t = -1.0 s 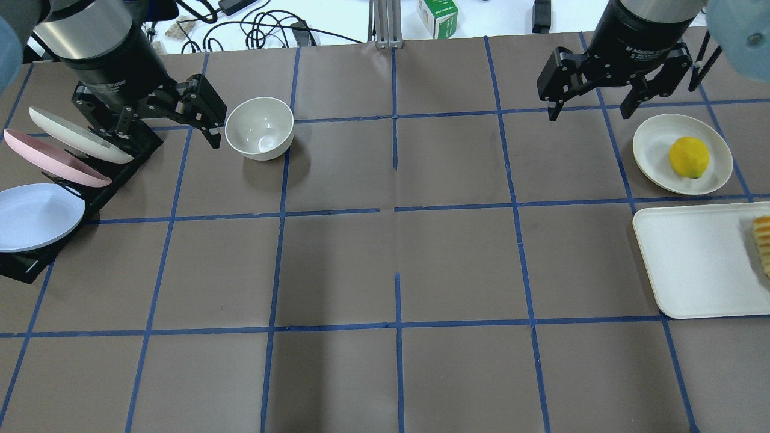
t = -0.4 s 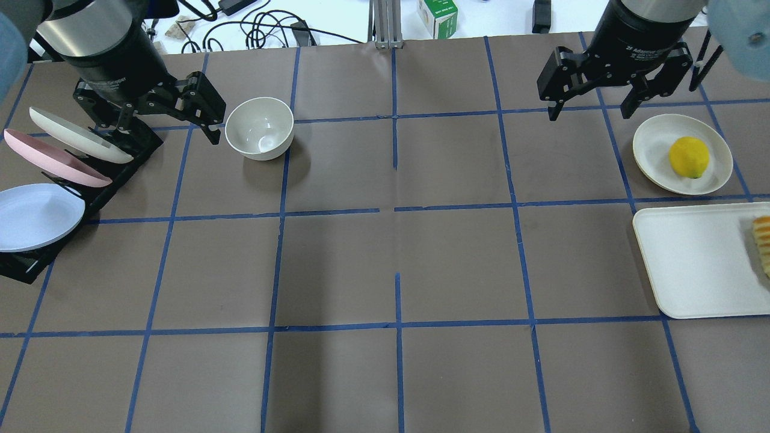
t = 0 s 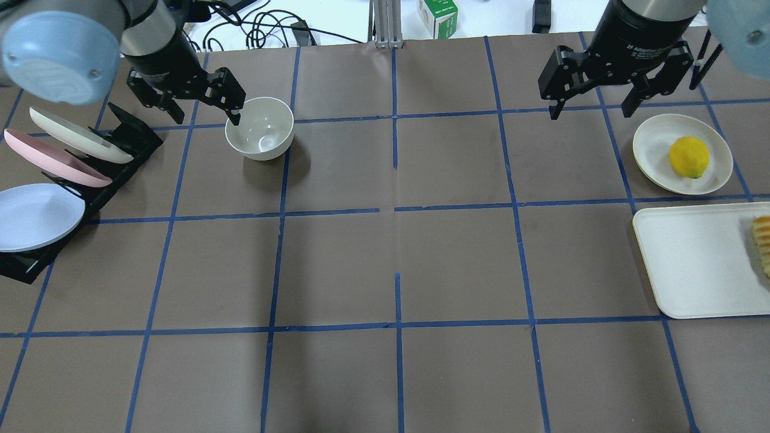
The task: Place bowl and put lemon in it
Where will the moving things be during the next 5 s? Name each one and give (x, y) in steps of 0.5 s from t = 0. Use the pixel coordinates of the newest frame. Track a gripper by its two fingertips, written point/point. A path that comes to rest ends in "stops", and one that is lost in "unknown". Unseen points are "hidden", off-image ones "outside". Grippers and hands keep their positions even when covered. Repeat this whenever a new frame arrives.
white bowl: (260, 129) (260, 129) (260, 129) (259, 129) (258, 130) (260, 129) (262, 129) (285, 129) (358, 166) (386, 189) (391, 189)
yellow lemon: (688, 158) (688, 158) (688, 158) (688, 158) (688, 158) (688, 158) (696, 154) (737, 134) (764, 126) (746, 131) (613, 129)
robot's left gripper: (185, 120)/(235, 121) (203, 119)/(243, 115) (214, 130)/(250, 127) (218, 137)/(249, 135) (234, 140)/(235, 140) (232, 136)/(232, 136) (230, 136)/(230, 136) (256, 138)/(256, 138) (332, 181)/(332, 181) (359, 200)/(359, 200) (359, 197)/(362, 196)
robot's right gripper: (554, 115)/(621, 114) (625, 103)/(693, 104) (724, 91)/outside (725, 95)/outside (682, 136)/(724, 127) (669, 157)/(707, 147) (674, 159)/(699, 153) (715, 133)/(744, 127) (754, 121)/outside (711, 126)/(751, 124) (585, 127)/(624, 126)

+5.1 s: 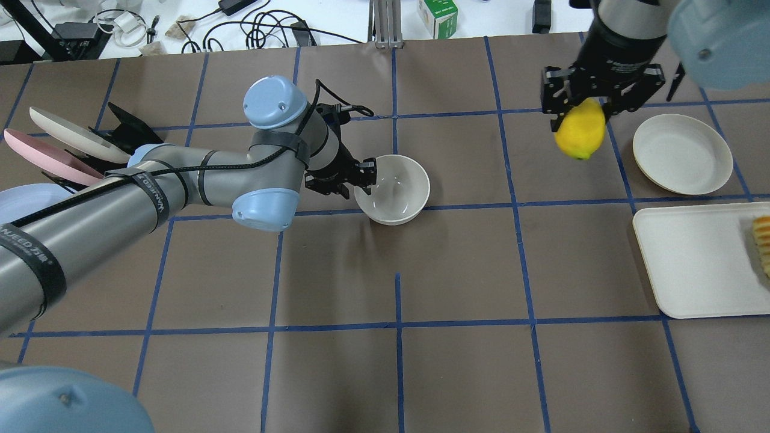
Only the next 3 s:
yellow lemon: (580, 129) (493, 138) (423, 157) (398, 177) (390, 193) stops
robot's left gripper: (352, 194)/(364, 191) (292, 172)/(337, 166) (203, 151)/(257, 149) (171, 147)/(231, 146) (163, 143)/(224, 141) stops
robot's right gripper: (557, 128)/(596, 128) (471, 136)/(508, 137) (405, 154)/(437, 154) (381, 176)/(410, 174) (379, 191)/(405, 189) (372, 188)/(413, 185) (377, 166)/(428, 163)

